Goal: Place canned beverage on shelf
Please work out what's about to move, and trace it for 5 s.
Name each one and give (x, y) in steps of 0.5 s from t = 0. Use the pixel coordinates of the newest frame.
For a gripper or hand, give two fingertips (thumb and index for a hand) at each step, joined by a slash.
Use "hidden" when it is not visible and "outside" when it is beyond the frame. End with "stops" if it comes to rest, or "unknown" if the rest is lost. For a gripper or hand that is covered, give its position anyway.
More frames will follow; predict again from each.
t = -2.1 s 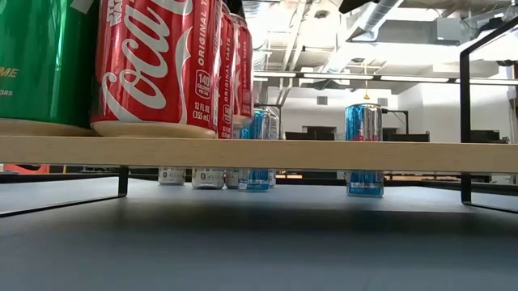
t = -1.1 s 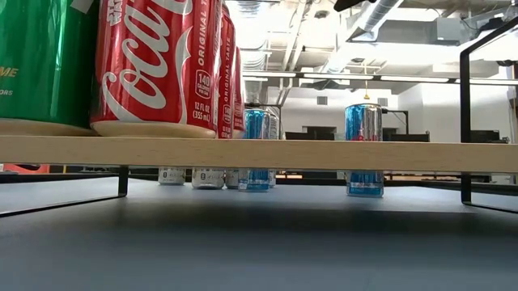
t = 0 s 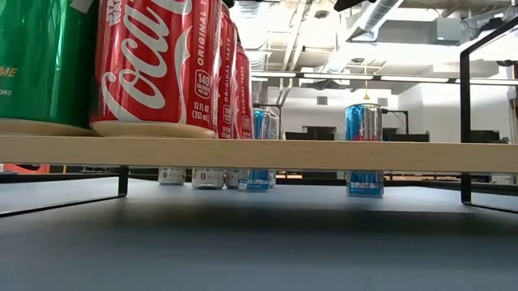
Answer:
red Coca-Cola can: (224, 96) (213, 97) stops
blue and silver Red Bull can: (364, 150) (364, 150) (364, 150) (364, 150) (364, 150) (364, 150) (364, 150) (364, 150) (363, 150) (360, 140) (355, 123)
left gripper: (233, 6)/(219, 6) (255, 4)/(225, 4) (236, 4)/(219, 4) outside (231, 11)/(223, 10) (238, 11)/(230, 10) (243, 11)/(235, 10) (243, 11)/(235, 10) (243, 11)/(235, 10) outside outside
right gripper: (334, 9)/(338, 11) (334, 9)/(338, 11) (335, 6)/(339, 8) (335, 7)/(339, 9) (333, 10)/(337, 12) (345, 41)/(350, 42) (358, 85)/(363, 85) (357, 102)/(367, 104) (354, 110)/(367, 112) (351, 105)/(363, 104) (348, 88)/(359, 87)

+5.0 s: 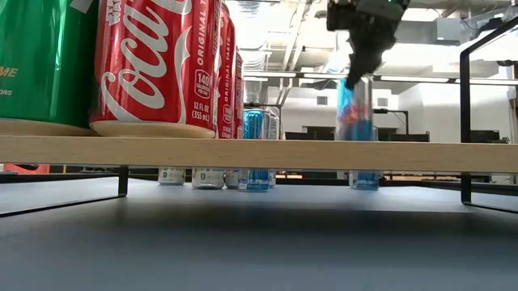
blue and silver Red Bull can: (355, 123) (343, 80) (332, 49) (319, 38) (312, 31) (314, 25) (321, 14) hidden hidden (326, 0) (325, 0)
left gripper: outside outside (313, 38)/(306, 39) (312, 30)/(304, 40) (316, 12)/(304, 34) (329, 7)/(310, 32) (325, 0)/(312, 20) outside outside outside outside
right gripper: (348, 88)/(359, 87) (341, 44)/(353, 44) (333, 11)/(345, 13) (324, 6)/(336, 7) (324, 0)/(335, 2) (327, 0)/(338, 0) outside outside (368, 0)/(374, 5) (356, 0)/(367, 7) (344, 0)/(367, 14)

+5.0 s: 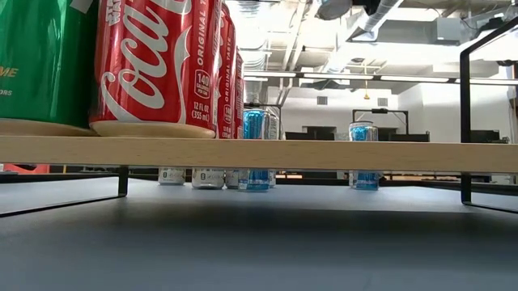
blue and silver Red Bull can: (325, 0) (319, 8) (312, 18) (308, 23) (308, 23) (309, 22) (306, 23) (301, 15) (298, 0) (318, 0) (354, 1)
left gripper: outside outside (284, 14)/(279, 14) (295, 0)/(290, 15) (300, 0)/(294, 20) (301, 0)/(296, 18) (299, 0)/(295, 19) outside outside outside outside
right gripper: (344, 0)/(367, 14) (328, 20)/(346, 29) (314, 37)/(328, 43) (310, 43)/(325, 49) (310, 42)/(325, 48) (311, 41)/(326, 47) (331, 45)/(341, 54) (373, 45)/(379, 47) (386, 63)/(383, 44) (385, 74)/(379, 54) (386, 76)/(384, 59)

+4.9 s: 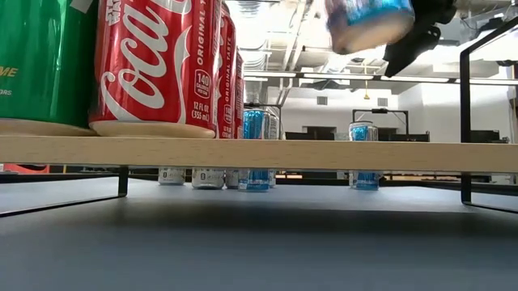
blue and silver Red Bull can: (361, 0) (324, 3) (303, 16) (308, 34) (288, 44) (292, 45) (281, 41) (284, 43) (284, 44) (286, 44) (288, 45)

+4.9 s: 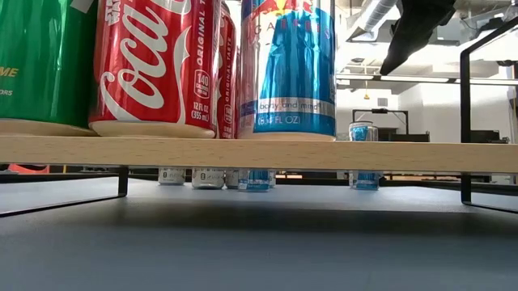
left gripper: outside outside outside (255, 81)/(247, 85) (258, 97)/(247, 100) (260, 113)/(248, 115) (259, 121)/(249, 121) (263, 108)/(253, 108) (269, 89)/(259, 89) outside outside
right gripper: (380, 74)/(382, 65) (380, 74)/(381, 65) (377, 81)/(375, 71) (374, 88)/(367, 80) (372, 91)/(363, 85) (372, 92)/(361, 87) (372, 92)/(361, 87) (372, 92)/(361, 88) (374, 93)/(364, 89) (388, 82)/(380, 79) (416, 51)/(411, 51)
human hand: outside outside outside outside outside outside outside outside outside (372, 71)/(378, 64) (432, 45)/(441, 37)

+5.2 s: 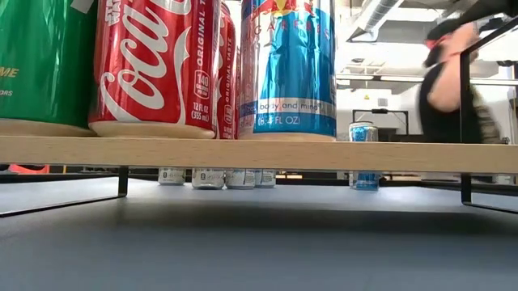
right gripper: (429, 36)/(426, 37) (433, 4)/(436, 4) (431, 4)/(437, 7) (441, 16)/(445, 18) (441, 16)/(445, 19) (442, 18)/(446, 20) (443, 20)/(447, 23) (443, 20)/(447, 23) (442, 22)/(446, 24) (437, 45)/(438, 40) (432, 68)/(431, 56)

